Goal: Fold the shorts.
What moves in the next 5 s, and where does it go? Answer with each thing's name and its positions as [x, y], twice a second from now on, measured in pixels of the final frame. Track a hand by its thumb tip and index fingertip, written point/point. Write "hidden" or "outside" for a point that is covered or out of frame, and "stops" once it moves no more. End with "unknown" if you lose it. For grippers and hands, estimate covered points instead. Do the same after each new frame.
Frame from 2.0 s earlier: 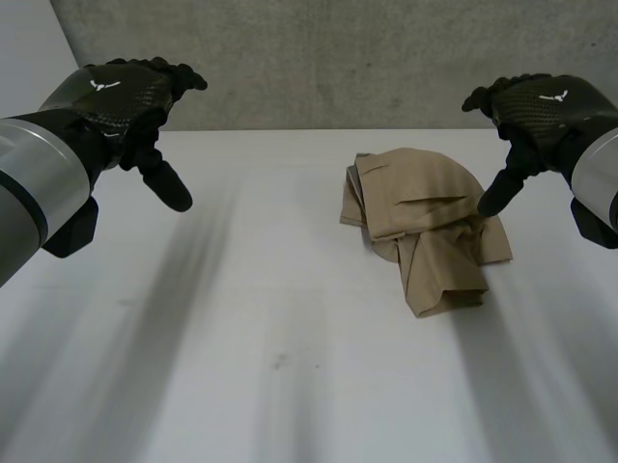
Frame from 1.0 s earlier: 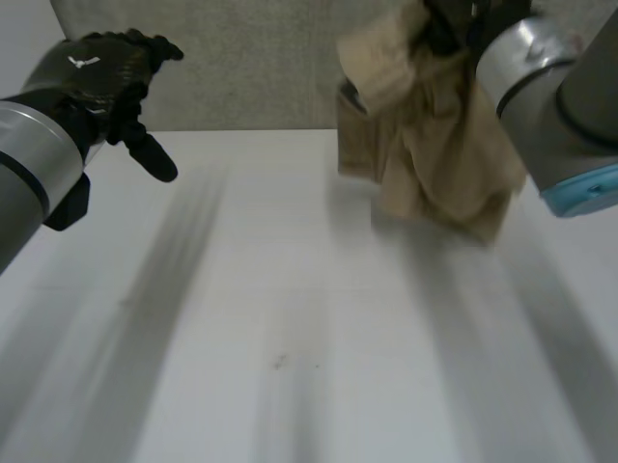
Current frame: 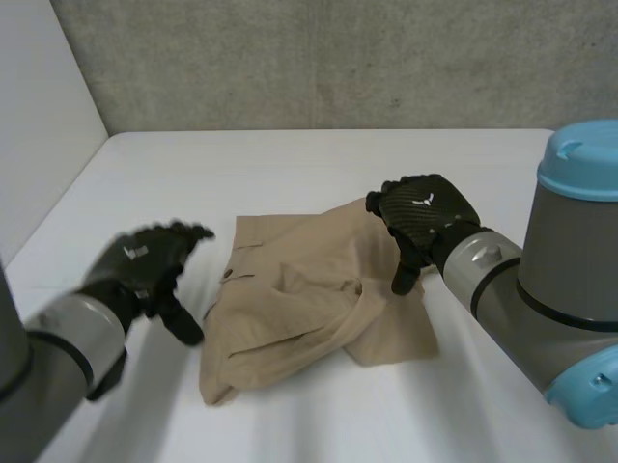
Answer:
tan shorts: [320, 292] [320, 292] [331, 280] [260, 263] [188, 246] [274, 308] [274, 308] [274, 308] [273, 304] [286, 281] [315, 329]
left black robot hand: [196, 339]/[210, 234] [232, 400]/[238, 313] [230, 347]/[232, 309] [259, 229]/[266, 195] [288, 111]/[299, 82] [337, 205]/[380, 89] [198, 402]/[222, 309] [198, 409]/[216, 329] [203, 402]/[216, 343] [167, 270]/[171, 235] [192, 245]/[199, 220]
right black robot hand: [400, 288]/[371, 205] [417, 313]/[389, 231] [423, 321]/[394, 239] [436, 311]/[409, 228] [448, 300]/[425, 217] [472, 272]/[440, 191] [454, 309]/[405, 262] [436, 305]/[398, 269] [440, 273]/[416, 247] [505, 221]/[486, 199] [493, 229]/[477, 208]

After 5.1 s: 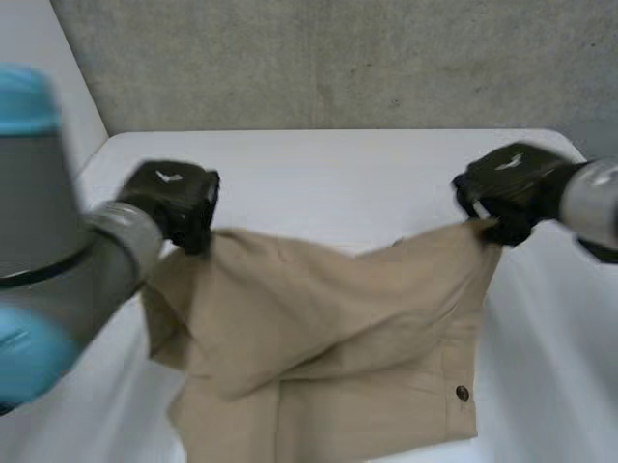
tan shorts: [322, 342] [313, 294] [305, 246] [298, 237] [293, 238] stops
left black robot hand: [201, 247]/[209, 224] [198, 261]/[208, 206] [196, 275]/[208, 189] [177, 276]/[182, 195] [154, 274]/[150, 208] [131, 272]/[133, 204] [141, 303]/[159, 236] [148, 293]/[167, 249] [154, 280]/[170, 256] [150, 259]/[160, 241] [149, 260]/[160, 239]
right black robot hand: [486, 233]/[471, 213] [453, 263]/[431, 224] [421, 293]/[391, 234] [402, 295]/[376, 244] [386, 290]/[366, 254] [392, 280]/[376, 255] [398, 282]/[381, 255] [399, 289]/[381, 256] [399, 297]/[380, 258] [394, 305]/[374, 259] [391, 283]/[376, 254]

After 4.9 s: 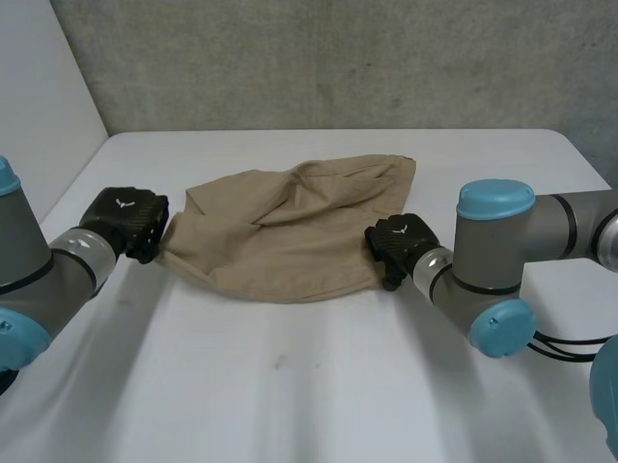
tan shorts: [292, 234] [293, 237] [295, 239] [296, 239] [298, 239] [301, 239] [304, 238] [303, 233] [288, 232] [281, 276] [309, 328]
left black robot hand: [150, 258]/[160, 239] [147, 270]/[159, 241] [144, 283]/[158, 242] [161, 302]/[181, 258] [154, 308]/[176, 270] [160, 301]/[182, 267] [174, 287]/[193, 255] [175, 265]/[189, 238] [132, 223]/[140, 201] [113, 235]/[119, 216] [167, 293]/[175, 276]
right black robot hand: [389, 285]/[374, 255] [399, 277]/[387, 253] [408, 269]/[400, 251] [408, 271]/[401, 255] [406, 277]/[398, 262] [405, 280]/[397, 266] [405, 283]/[397, 269] [406, 281]/[398, 267] [438, 236]/[429, 221] [474, 224]/[462, 206] [457, 304]/[438, 275]

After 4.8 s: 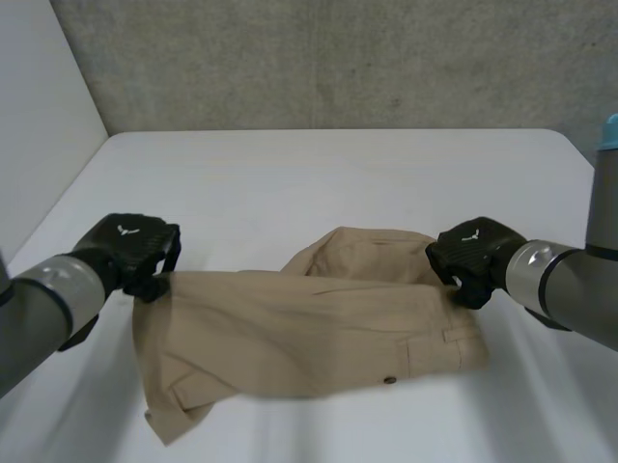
tan shorts: [305, 326] [315, 330] [315, 330] [293, 136] [287, 105] [301, 261] [313, 295] [328, 279] [343, 263] [343, 263] [348, 265]
left black robot hand: [160, 287]/[169, 269] [178, 302]/[184, 286] [176, 304]/[183, 287] outside outside [148, 321]/[153, 299] [147, 295]/[154, 268] [202, 246]/[217, 201] [256, 198]/[279, 134] [230, 229]/[250, 141] [209, 282]/[225, 189]
right black robot hand: [458, 297]/[445, 279] [457, 313]/[428, 269] [445, 358]/[412, 312] outside outside [451, 290]/[432, 269] [500, 316]/[470, 285] [478, 270]/[452, 225] [456, 225]/[434, 166] [469, 278]/[447, 199] [483, 288]/[470, 243]

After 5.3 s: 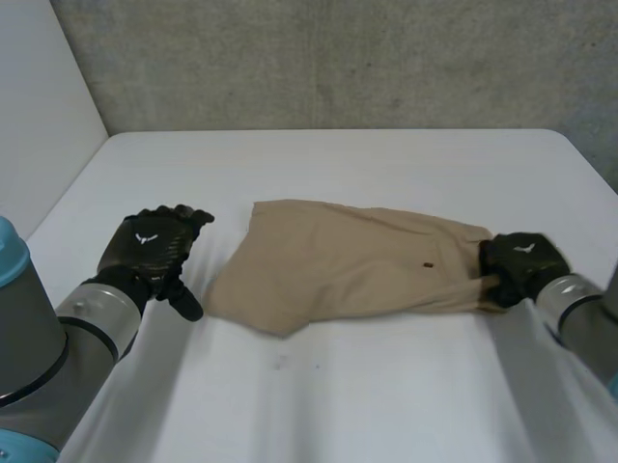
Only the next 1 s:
tan shorts: [351, 266] [375, 282] [351, 295]
left black robot hand: [197, 314]/[210, 218] [187, 309]/[201, 208] [218, 251]/[236, 151]
right black robot hand: [491, 294]/[484, 270] [425, 224]/[394, 187] [339, 263]/[293, 179]

